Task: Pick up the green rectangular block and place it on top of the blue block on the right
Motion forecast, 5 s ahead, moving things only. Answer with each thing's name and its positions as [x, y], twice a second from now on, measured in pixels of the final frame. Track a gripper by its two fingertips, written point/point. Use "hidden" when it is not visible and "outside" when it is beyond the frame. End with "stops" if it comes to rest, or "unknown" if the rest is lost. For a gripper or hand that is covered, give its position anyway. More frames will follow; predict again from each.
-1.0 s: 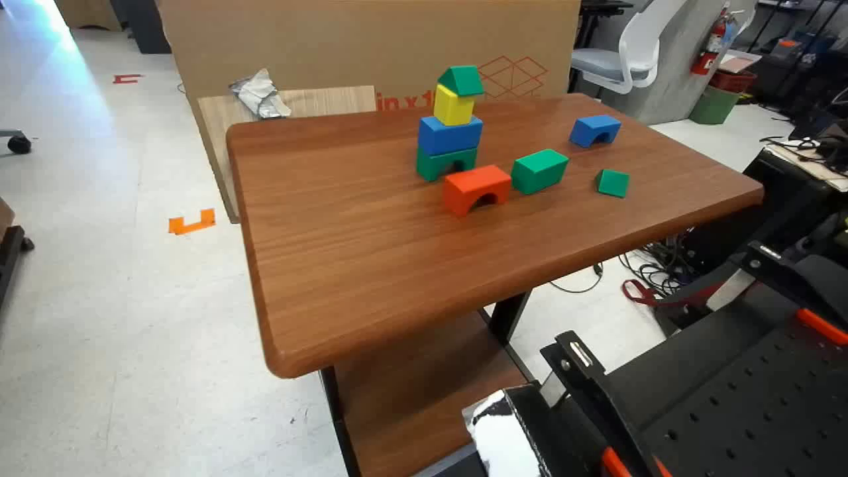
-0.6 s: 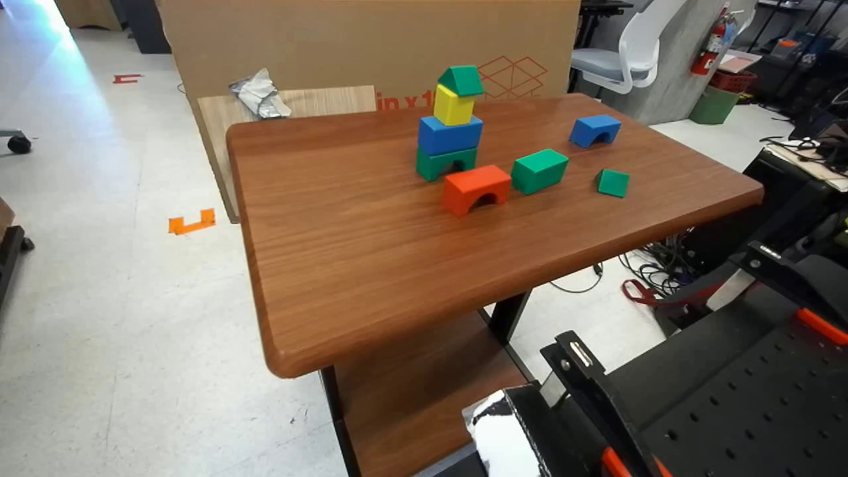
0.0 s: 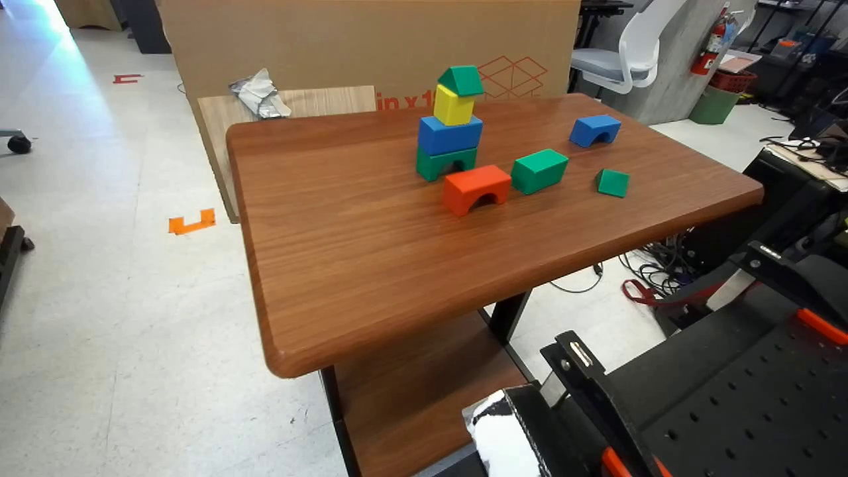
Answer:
gripper: outside outside outside outside [757, 58]/[711, 72] [673, 115]/[626, 132] [625, 138]/[578, 157] [608, 145]/[559, 164] [590, 149]/[539, 169] [577, 156]/[529, 178] [571, 156]/[536, 171]

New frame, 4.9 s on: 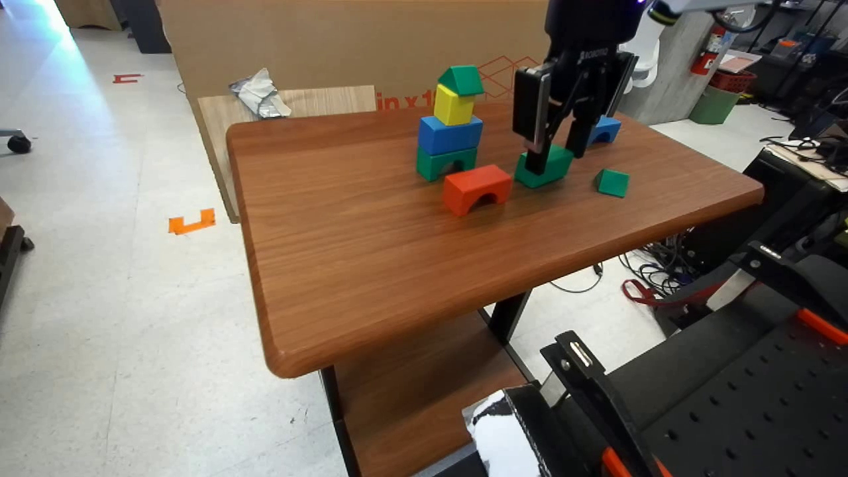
green rectangular block: [545, 166] [548, 154] [598, 102] [621, 85] [625, 87] [620, 95] [615, 102] [607, 108] stops
gripper: [570, 156]/[536, 172] [573, 147]/[539, 163] [627, 86]/[590, 97] [657, 78]/[622, 86] [648, 85]/[614, 92] [646, 90]/[613, 97] [646, 94]/[615, 102] [628, 102]/[598, 110] [628, 102]/[594, 111] [637, 96]/[592, 107] [663, 79]/[615, 87]

